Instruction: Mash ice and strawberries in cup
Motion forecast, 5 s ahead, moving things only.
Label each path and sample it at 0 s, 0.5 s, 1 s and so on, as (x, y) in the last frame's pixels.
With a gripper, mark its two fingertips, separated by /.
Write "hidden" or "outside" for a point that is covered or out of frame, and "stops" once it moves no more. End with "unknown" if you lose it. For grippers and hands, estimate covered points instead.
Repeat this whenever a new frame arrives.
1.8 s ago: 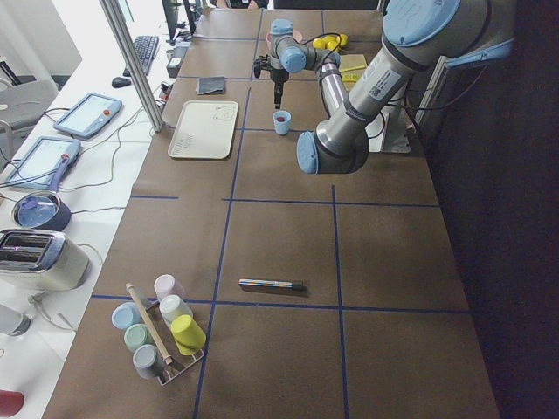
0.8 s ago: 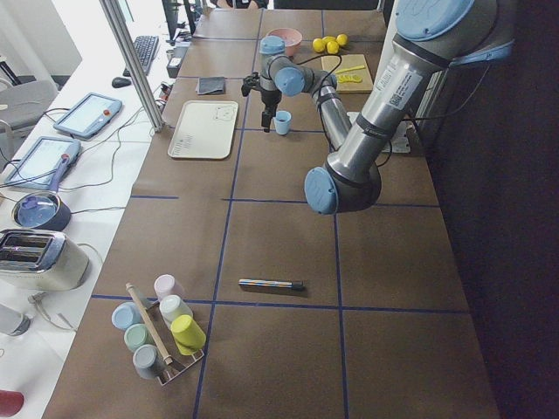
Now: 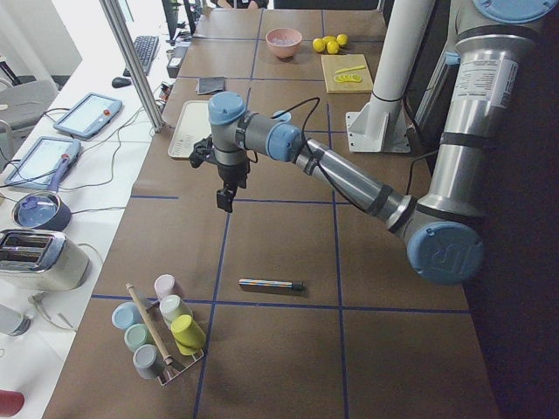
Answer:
robot's left gripper: (229, 213)/(242, 191) (235, 275)/(249, 246) (242, 297)/(252, 265) (242, 297)/(248, 267) (246, 300)/(252, 272) (252, 302)/(258, 276) (255, 300)/(261, 275) (258, 298)/(264, 275) (258, 291)/(261, 279) (256, 282)/(258, 274) (236, 244)/(239, 237)

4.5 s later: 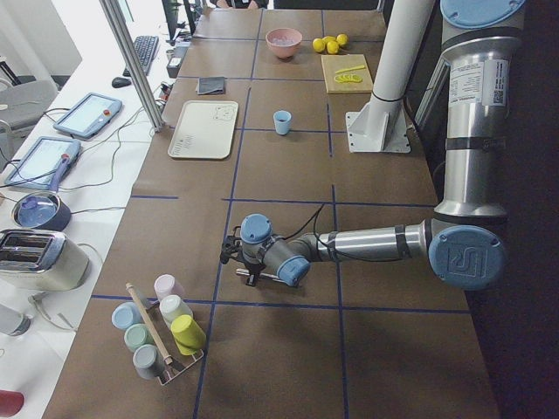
metal muddler with black tip: (266, 277) hidden hidden hidden hidden (276, 85) (281, 86) (281, 90) (280, 94) (282, 96) (284, 98)
robot's left gripper: (255, 281)/(258, 274) (235, 242)/(239, 236) (214, 177)/(220, 172) (232, 122)/(238, 119) (257, 88)/(264, 86) (268, 70)/(274, 67) (276, 73)/(282, 71) (276, 81)/(282, 79) (275, 86)/(281, 84) (280, 91)/(285, 89) (281, 91)/(286, 90)

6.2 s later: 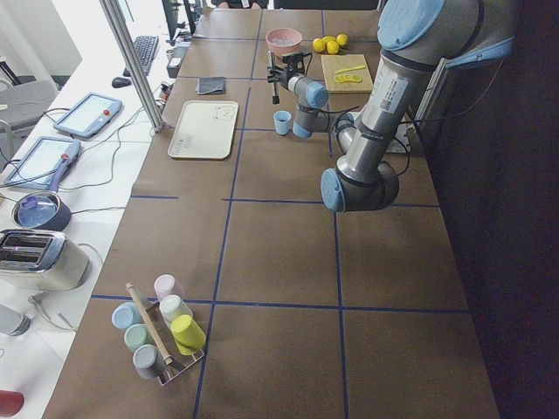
metal muddler with black tip: (273, 78) (268, 93) (262, 108) (251, 129) (235, 156) (237, 191) (244, 228) (252, 265) (257, 280) (262, 283) (262, 283)
robot's left gripper: (268, 69)/(274, 68) (263, 80)/(268, 78) (254, 99)/(259, 98) (242, 125)/(247, 123) (221, 157)/(225, 153) (222, 197)/(224, 190) (240, 243)/(241, 236) (242, 279)/(242, 271) (245, 290)/(245, 282) (250, 288)/(251, 278) (249, 288)/(253, 263)

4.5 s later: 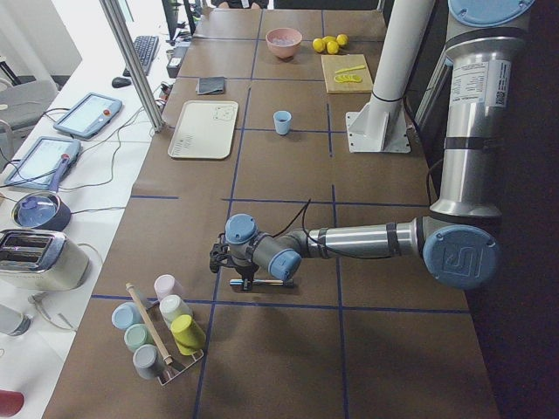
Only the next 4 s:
robot's left gripper: (250, 288)/(251, 278) (249, 287)/(253, 263) (241, 293)/(248, 267) (216, 310)/(226, 280) (213, 303)/(222, 271) (218, 307)/(228, 275) (220, 310)/(230, 278) (226, 312)/(235, 280) (234, 314)/(243, 281)

